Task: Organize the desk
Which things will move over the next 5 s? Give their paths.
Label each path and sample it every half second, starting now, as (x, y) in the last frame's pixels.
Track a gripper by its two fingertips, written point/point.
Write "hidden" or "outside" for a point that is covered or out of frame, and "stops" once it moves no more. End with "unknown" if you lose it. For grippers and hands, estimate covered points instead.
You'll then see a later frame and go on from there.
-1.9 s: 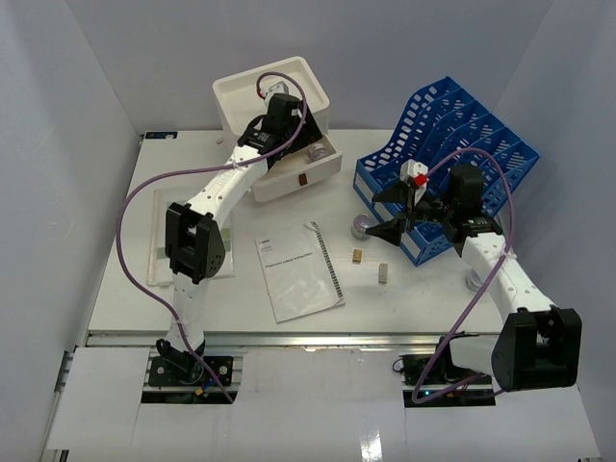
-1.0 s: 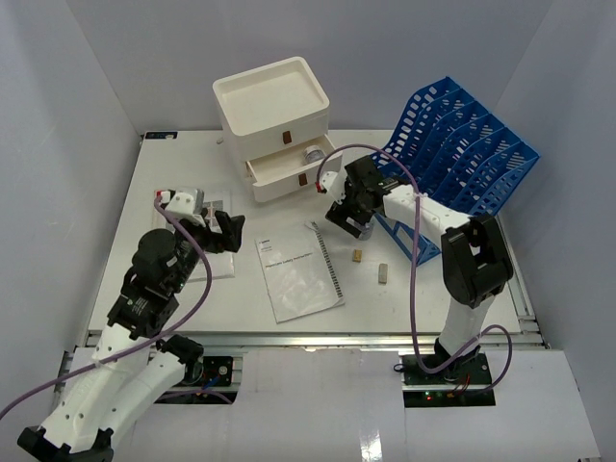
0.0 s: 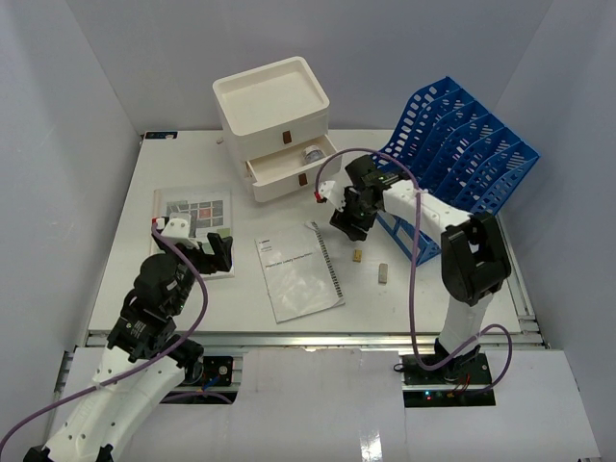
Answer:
clear jar of paper clips: hidden (306, 171) (289, 163) (284, 165) stops
robot's left gripper: (196, 232)/(230, 236) (196, 233)/(231, 236) (198, 234)/(233, 237) (197, 234)/(231, 237) (198, 234)/(232, 238) (199, 234)/(233, 239) (202, 235)/(236, 240) (213, 234)/(245, 241) (232, 239)/(261, 249) (243, 244)/(268, 251) (279, 258)/(295, 257)
robot's right gripper: (351, 238)/(358, 220) (303, 167)/(312, 147) (290, 170)/(306, 149) (297, 166)/(314, 143) (419, 232)/(448, 217) (474, 292)/(503, 280) (477, 283)/(502, 268) (470, 289)/(487, 278) (464, 284)/(487, 268) (463, 278)/(478, 266) (446, 266)/(459, 246)

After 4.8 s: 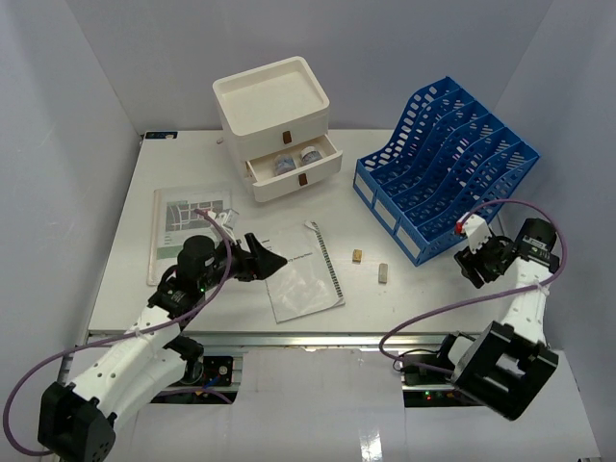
clear jar of paper clips: hidden (355, 267) (348, 263) (343, 256) (337, 251) (301, 190) (274, 159) (271, 169) (271, 172) hidden hidden
white drawer with brown tab: (294, 167) (294, 167) (294, 167) (294, 167) (294, 167) (294, 167) (294, 167) (294, 167) (294, 167) (293, 166) (281, 150)
robot's left gripper: (268, 260)/(286, 260) (308, 248)/(322, 247) (327, 249)/(342, 247) (337, 251)/(349, 248) (338, 249)/(348, 246) (267, 187)/(283, 182) (253, 161)/(272, 157) (246, 161)/(274, 156) (283, 160)/(292, 162) (321, 193)/(323, 197) (293, 165)/(309, 187)
robot's right gripper: (463, 272)/(479, 257) (378, 275)/(380, 251) (345, 276)/(345, 253) (341, 264)/(343, 241) (340, 262)/(344, 230) (363, 243)/(377, 211) (367, 251)/(381, 221) (367, 252)/(380, 222) stops

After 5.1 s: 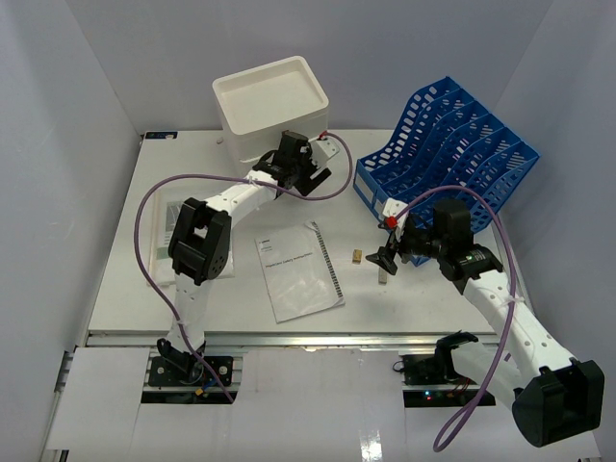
white drawer with brown tab: (281, 165) (281, 165) (281, 165) (281, 165) (281, 165) (285, 177) (291, 191) stops
grey eraser: (383, 273) (383, 273) (383, 273) (383, 273) (383, 273) (383, 273) (383, 273) (383, 273) (383, 273) (379, 262) (378, 258)
robot's left gripper: (291, 160)/(308, 182) (284, 162)/(308, 179) (264, 175)/(292, 171) (277, 176)/(298, 172) (288, 173)/(288, 173) (286, 183)/(286, 183) (298, 213)/(305, 212) (301, 196)/(328, 205) (261, 233)/(288, 249) (250, 238)/(278, 253) (249, 238)/(277, 253)
robot's right gripper: (366, 256)/(378, 226) (366, 255)/(379, 226) (366, 255)/(379, 226) (366, 256)/(378, 226) (366, 256)/(378, 226) (366, 256)/(378, 226) (366, 258)/(377, 230) (369, 258)/(385, 236) (377, 279)/(395, 262) (385, 270)/(385, 270) (372, 276)/(391, 258)

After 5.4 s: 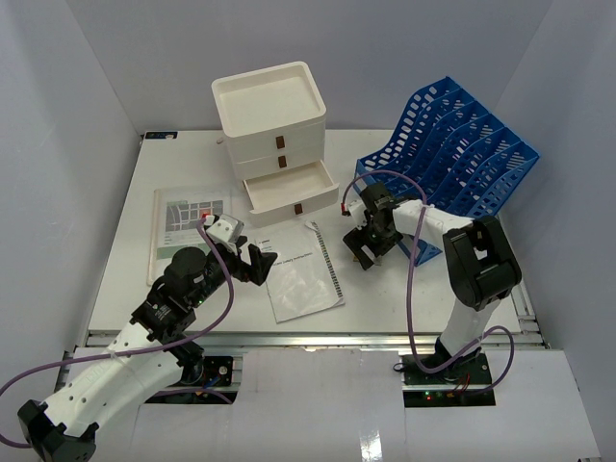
grey eraser: (377, 257) (377, 257) (377, 258) (376, 258) (375, 257) hidden hidden (298, 174) stops
robot's left gripper: (248, 237)/(276, 253) (247, 237)/(275, 252) (247, 237)/(275, 252) (246, 237)/(275, 252) (246, 237)/(274, 252) (254, 242)/(280, 257) (269, 250)/(292, 263) (321, 254)/(334, 257) (347, 258)/(371, 256) (348, 256)/(364, 253) (345, 252)/(351, 252)
robot's right gripper: (364, 268)/(383, 251) (364, 262)/(379, 248) (363, 266)/(381, 247) (368, 271)/(385, 255) (372, 261)/(377, 257) (335, 205)/(338, 200) (300, 190)/(315, 167) (351, 204)/(365, 180) (389, 235)/(406, 214) stops

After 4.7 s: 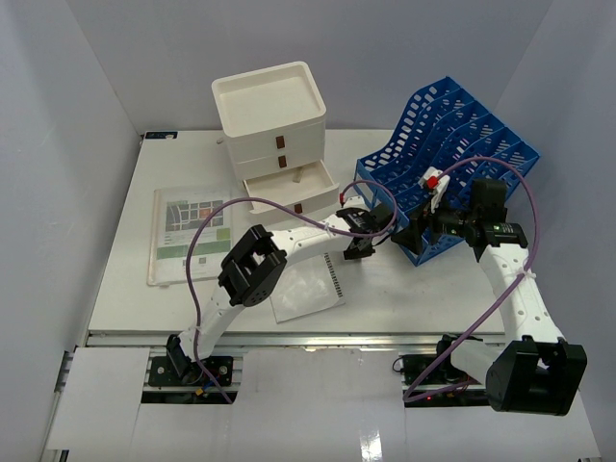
white drawer with brown tab: (291, 191) (291, 191) (291, 191) (291, 191) (291, 191) (282, 174) (280, 168) stops
robot's left gripper: (351, 254)/(358, 253) (333, 240)/(340, 239) (273, 183)/(291, 173) (270, 194)/(278, 193) (205, 229)/(224, 232) (189, 228)/(212, 229) (191, 228)/(218, 229) (226, 235)/(256, 243) (267, 281)/(285, 278) (263, 287)/(282, 280) (261, 288)/(281, 280)
robot's right gripper: (391, 237)/(407, 215) (390, 237)/(406, 215) (390, 239)/(404, 217) (380, 281)/(376, 247) (302, 225)/(301, 222) (291, 213)/(292, 187) (287, 201)/(292, 175) (291, 205)/(300, 178) (311, 243)/(325, 224) (315, 248)/(318, 245) (329, 235)/(329, 235)

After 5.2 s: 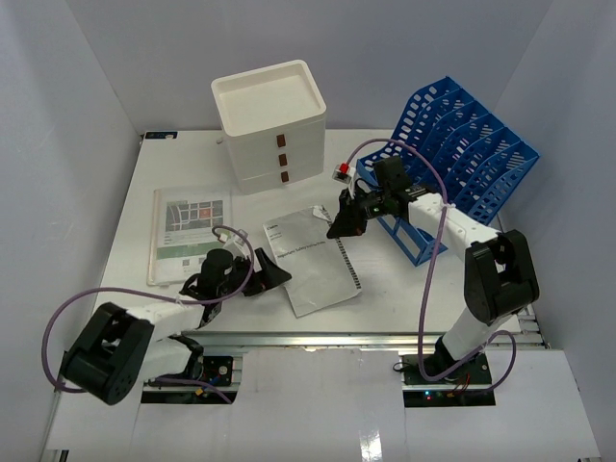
white spiral-bound booklet: (312, 261) (318, 272) (339, 205) (363, 134) (382, 123) (396, 126) (406, 130) (414, 124) (409, 118) (403, 118) (400, 116)
robot's left gripper: (272, 282)/(290, 276) (295, 263)/(300, 264) (308, 229)/(308, 229) (346, 131)/(346, 131) (371, 124)/(371, 124) (376, 125)/(376, 125) (394, 136)/(394, 136) (402, 129)/(402, 129) (388, 119)/(388, 119) (389, 120)/(389, 120) (382, 120)/(382, 120)
robot's right gripper: (327, 235)/(327, 234) (332, 246)/(332, 245) (355, 231)/(370, 203) (393, 230)/(417, 204) (405, 236)/(427, 215) stops

